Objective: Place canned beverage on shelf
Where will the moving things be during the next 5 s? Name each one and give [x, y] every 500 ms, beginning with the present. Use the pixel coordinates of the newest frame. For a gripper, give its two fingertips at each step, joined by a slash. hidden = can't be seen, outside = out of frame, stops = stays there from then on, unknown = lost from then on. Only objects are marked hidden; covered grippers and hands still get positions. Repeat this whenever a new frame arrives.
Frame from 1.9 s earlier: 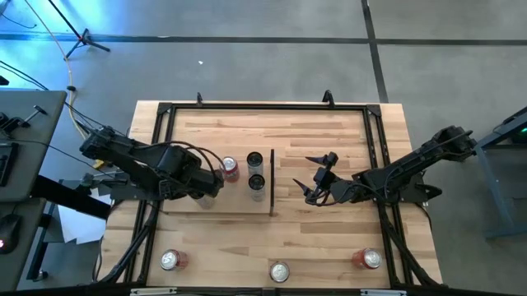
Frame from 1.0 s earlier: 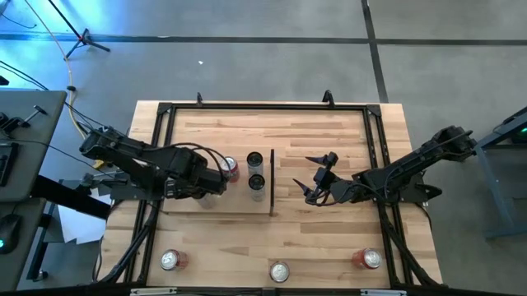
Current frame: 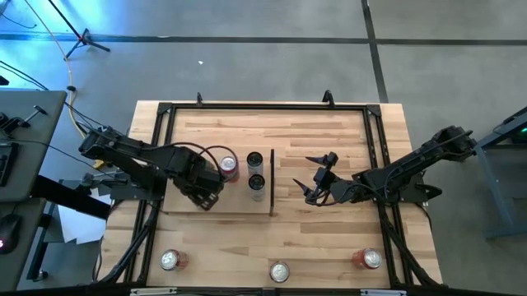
clear shaker bottle with black lid: [199, 195] [192, 195] [184, 194] [175, 193] [170, 192] [170, 192] [173, 192] stops
robot's left gripper: [191, 190]/[200, 198] [185, 190]/[193, 199] [177, 196]/[186, 204] [167, 192]/[177, 200] [161, 191]/[171, 198] [160, 190]/[170, 196] [161, 189]/[171, 194] [164, 184]/[174, 189] stops

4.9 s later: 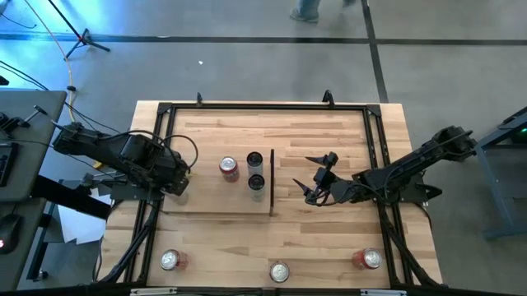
robot's left gripper: [163, 184]/[174, 189] [162, 185]/[174, 190] [160, 185]/[176, 191] [160, 189]/[176, 192] [184, 200]/[198, 208] [215, 216]/[226, 228] [232, 239]/[242, 253] [249, 241]/[254, 261] [254, 256]/[257, 277] [263, 268]/[259, 292] [271, 267]/[265, 290]

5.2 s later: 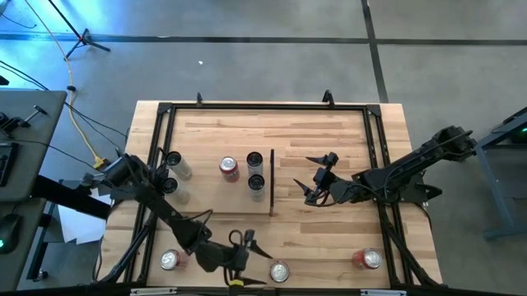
robot's left gripper: [272, 260]/[267, 282] [277, 260]/[271, 281] [283, 263]/[276, 283] [282, 266]/[274, 285] [282, 266]/[274, 284] [281, 266]/[275, 281] [281, 267]/[275, 280] [283, 265]/[275, 281] [283, 264]/[274, 285] [288, 267]/[278, 287] [288, 266]/[280, 283]

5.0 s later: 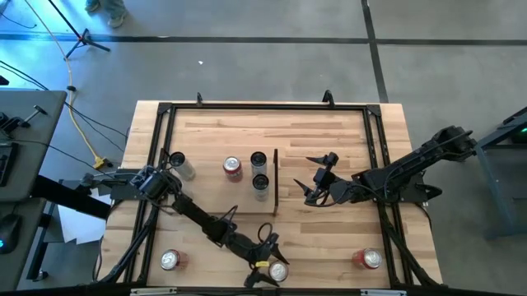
red soda can: [278, 271] [271, 265] [256, 255] [245, 251] [242, 252] [240, 254] [238, 254] [237, 251] stops
robot's left gripper: [288, 266]/[280, 283] [284, 265]/[277, 281] [265, 252]/[258, 268] [254, 246]/[247, 262] [253, 249]/[246, 265] [248, 251]/[242, 267] [245, 249]/[241, 266] [242, 242]/[239, 263] [234, 231]/[236, 251] [238, 235]/[245, 250] [223, 239]/[240, 240]

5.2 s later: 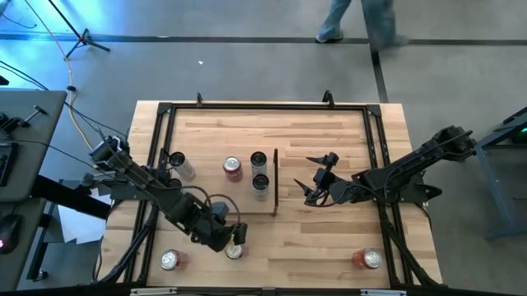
red soda can: [236, 248] [236, 248] [236, 248] [235, 248] [234, 248] [231, 245] [228, 244] [225, 247] hidden hidden hidden
robot's left gripper: [225, 242]/[242, 242] [223, 248]/[242, 246] [224, 255]/[242, 253] [225, 257]/[243, 257] [225, 251]/[243, 253] [221, 243]/[237, 249] [221, 242]/[235, 249] [217, 247]/[231, 254] [211, 239]/[225, 247] [210, 225]/[223, 234] [203, 205]/[218, 213]

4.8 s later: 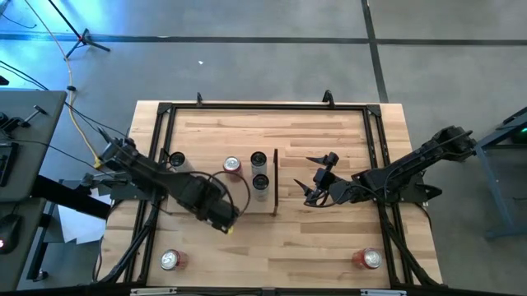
red soda can: hidden [215, 201] [213, 201] hidden [212, 200] [212, 196] [213, 189] stops
robot's left gripper: [205, 211]/[218, 219] [204, 199]/[218, 206] [205, 196]/[219, 204] [205, 197]/[219, 205] [203, 195]/[218, 202] [204, 194]/[218, 200] [205, 190]/[219, 194] [207, 189]/[222, 192] stops

